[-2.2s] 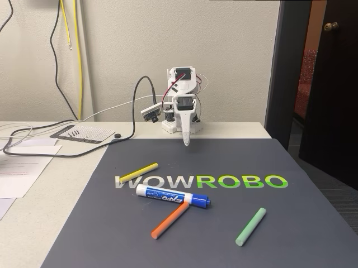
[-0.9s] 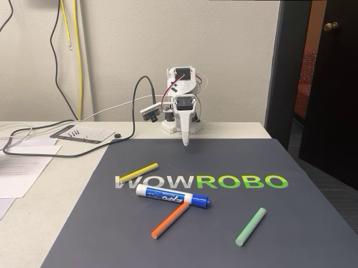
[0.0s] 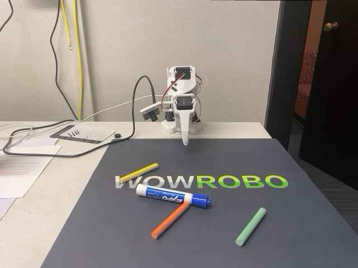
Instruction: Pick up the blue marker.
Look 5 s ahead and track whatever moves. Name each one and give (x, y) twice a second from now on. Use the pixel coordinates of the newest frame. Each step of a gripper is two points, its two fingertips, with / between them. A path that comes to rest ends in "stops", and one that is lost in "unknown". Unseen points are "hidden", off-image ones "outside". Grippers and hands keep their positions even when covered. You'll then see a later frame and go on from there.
gripper: (186, 145)/(186, 145) (185, 133)/(185, 133) (185, 115)/(185, 115) (180, 97)/(180, 97) (176, 89)/(176, 89) (172, 94)/(172, 94) (176, 108)/(176, 108) (176, 124)/(176, 124) (176, 144)/(175, 145) (170, 172)/(168, 176) (166, 184)/(163, 188)

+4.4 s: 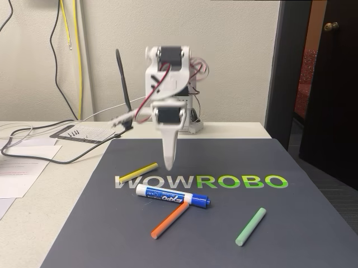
gripper: (172, 164)/(170, 167) (166, 182)/(164, 186) (162, 188)/(160, 192) (161, 191)/(159, 196) (161, 191)/(160, 198) (160, 190)/(159, 196) (160, 189)/(160, 193) (161, 188)/(160, 195) (161, 186)/(161, 186) (161, 188)/(160, 196) (163, 192)/(163, 199)

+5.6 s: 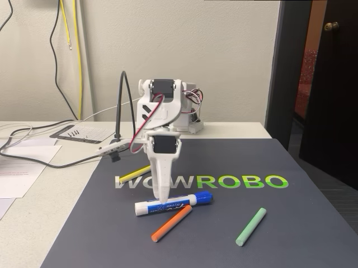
blue marker: (173, 204) (173, 203) (175, 204) (177, 206) (178, 207) (178, 207) (174, 202) (169, 190) (183, 167) (202, 91) (211, 39)
gripper: (158, 200)/(161, 204) (151, 202)/(156, 206) (146, 203)/(151, 207) (146, 201)/(146, 201) (144, 205)/(152, 209) (143, 210)/(155, 213) (146, 211)/(155, 214) (150, 207)/(154, 209) (164, 180)/(166, 181) (179, 110)/(179, 107) (190, 61)/(189, 57)

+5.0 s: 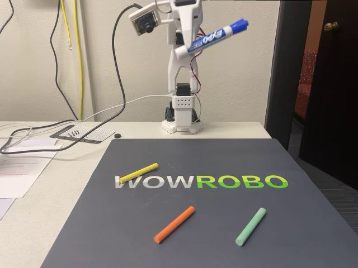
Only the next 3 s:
blue marker: (211, 39) (211, 44) (207, 80) (205, 101) (205, 108) (204, 116) (204, 116)
gripper: (190, 61)/(189, 57) (193, 62)/(192, 60) (191, 96)/(190, 93) (190, 116)/(189, 113) (189, 124)/(189, 122) (189, 128)/(188, 126) (189, 128)/(188, 126)

